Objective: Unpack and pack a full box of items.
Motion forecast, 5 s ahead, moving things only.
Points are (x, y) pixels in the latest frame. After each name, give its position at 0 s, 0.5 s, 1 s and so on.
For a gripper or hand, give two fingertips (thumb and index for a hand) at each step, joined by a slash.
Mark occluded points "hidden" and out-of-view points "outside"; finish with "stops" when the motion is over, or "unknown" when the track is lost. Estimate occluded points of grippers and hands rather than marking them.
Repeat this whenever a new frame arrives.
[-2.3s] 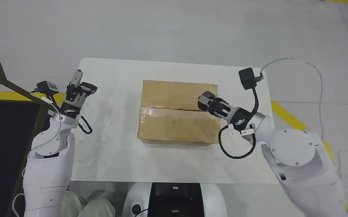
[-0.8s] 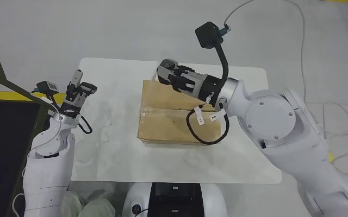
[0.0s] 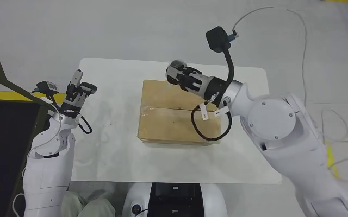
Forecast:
clear packing tape strip: (156, 89) (166, 95) (174, 101) (177, 105) (179, 108) stops
robot's right gripper: (166, 69)/(166, 69) (186, 84)/(187, 84) (204, 92)/(204, 92) (210, 102)/(210, 102) (211, 108)/(211, 108) (212, 112)/(212, 112) (212, 109)/(215, 114) (217, 107)/(223, 116) (231, 105)/(231, 105) (195, 97)/(195, 97) (162, 103)/(162, 103)

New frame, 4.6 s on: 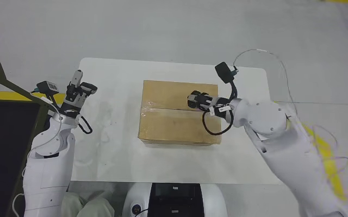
robot's right gripper: (187, 96)/(187, 96) (162, 102)/(162, 103) (156, 103)/(157, 103) (136, 102)/(136, 102) (139, 104)/(139, 105) (146, 105)/(146, 105) (157, 104)/(157, 104) (157, 112)/(157, 112) (153, 100)/(153, 100) (156, 107)/(156, 107) (175, 106)/(175, 106)

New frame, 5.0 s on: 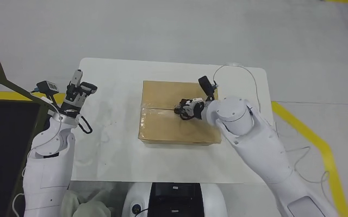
robot's right gripper: (175, 106)/(175, 106) (190, 108)/(190, 108) (183, 106)/(183, 106) (168, 107)/(168, 107) (156, 107)/(156, 107) (175, 107)/(175, 107) (196, 108)/(196, 108) (219, 110)/(219, 110) (223, 107)/(223, 107) (217, 107)/(217, 107) (230, 100)/(230, 100)

